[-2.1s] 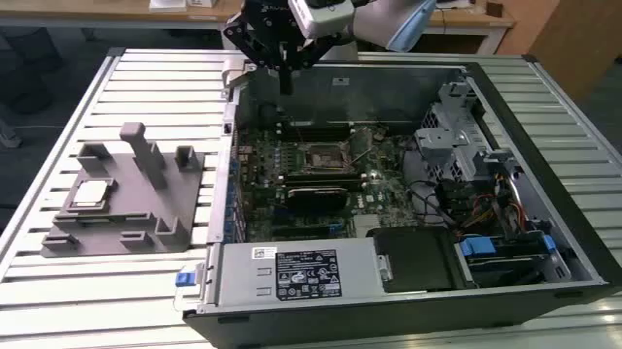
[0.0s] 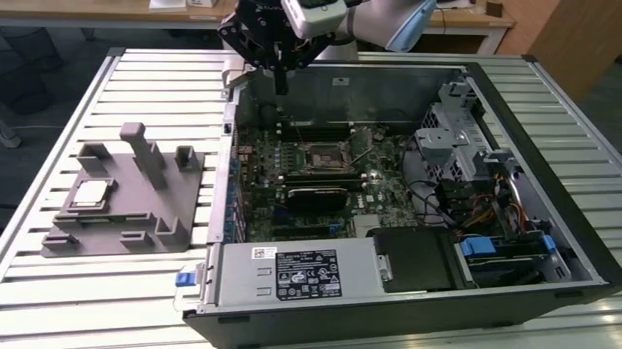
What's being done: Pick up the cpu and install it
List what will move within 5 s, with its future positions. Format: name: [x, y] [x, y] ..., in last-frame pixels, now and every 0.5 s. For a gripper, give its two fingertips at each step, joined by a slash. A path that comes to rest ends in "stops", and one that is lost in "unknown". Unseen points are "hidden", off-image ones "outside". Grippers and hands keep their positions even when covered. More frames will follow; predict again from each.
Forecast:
gripper: [281, 110]/[281, 110] [280, 110]/[280, 110] [279, 110]/[279, 110] [278, 110]/[278, 110] [277, 110]/[276, 110] [274, 110]/[274, 110] [272, 110]/[271, 110] [267, 110]/[267, 110] [261, 111]/[260, 111] [256, 111]/[256, 111] [252, 112]/[252, 112]

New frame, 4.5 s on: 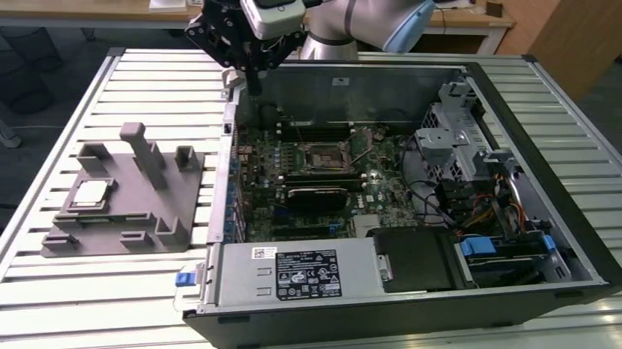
gripper: [256, 111]/[256, 111] [252, 112]/[252, 112] [246, 113]/[246, 113] [241, 114]/[241, 114] [236, 115]/[236, 114] [231, 115]/[230, 115] [225, 116]/[225, 116] [220, 117]/[219, 117] [211, 118]/[210, 118] [200, 119]/[200, 119] [186, 121]/[185, 121]

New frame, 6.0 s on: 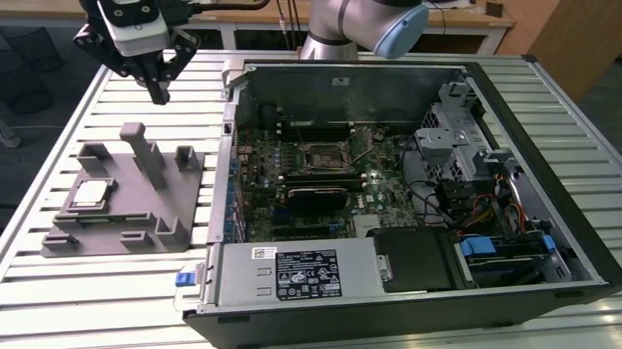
gripper: [166, 123]/[165, 123] [155, 124]/[154, 124] [140, 125]/[139, 125] [129, 126]/[129, 126] [118, 127]/[118, 127] [108, 128]/[107, 128] [95, 129]/[95, 129] [82, 130]/[82, 130] [66, 132]/[66, 132] [53, 133]/[53, 133] [42, 134]/[42, 134]

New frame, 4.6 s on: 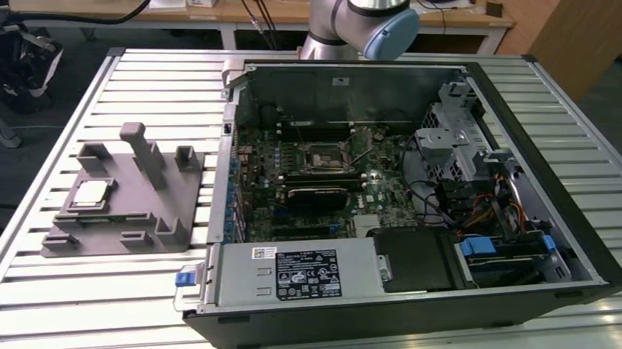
gripper: [51, 133]/[51, 133] [40, 134]/[40, 134] [35, 134]/[35, 134] [35, 134]/[35, 134] [36, 135]/[35, 135] [38, 137]/[36, 137] [50, 141]/[31, 140] [60, 144]/[26, 143] [67, 148]/[26, 147] [71, 152]/[30, 151] [74, 156]/[34, 155]

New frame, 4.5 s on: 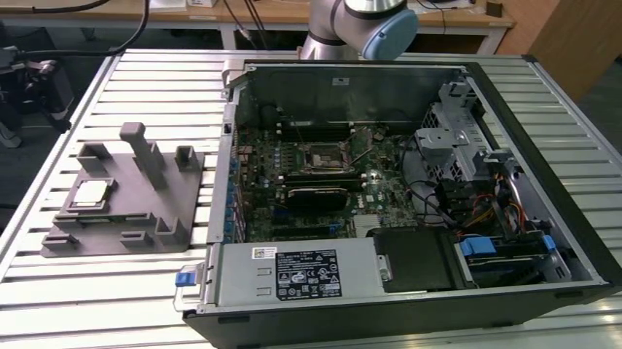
gripper: [71, 152]/[30, 151] [74, 156]/[34, 155] [76, 158]/[36, 159] [79, 162]/[40, 163] [83, 165]/[44, 166] [85, 168]/[47, 169] [87, 170]/[49, 171] [88, 171]/[50, 173] [90, 174]/[53, 175] [92, 176]/[55, 177] [94, 179]/[57, 180]

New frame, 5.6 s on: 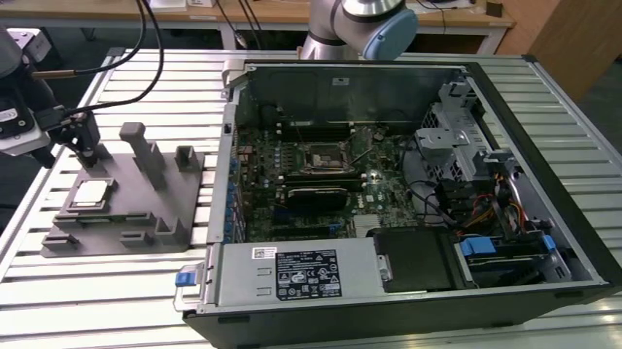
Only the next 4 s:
gripper: [97, 182]/[61, 184] [100, 185]/[64, 186] [103, 187]/[68, 189] [105, 190]/[70, 191] [107, 192]/[73, 194] [110, 195]/[76, 197] [110, 198]/[76, 199] [110, 200]/[77, 202] [112, 203]/[79, 205]

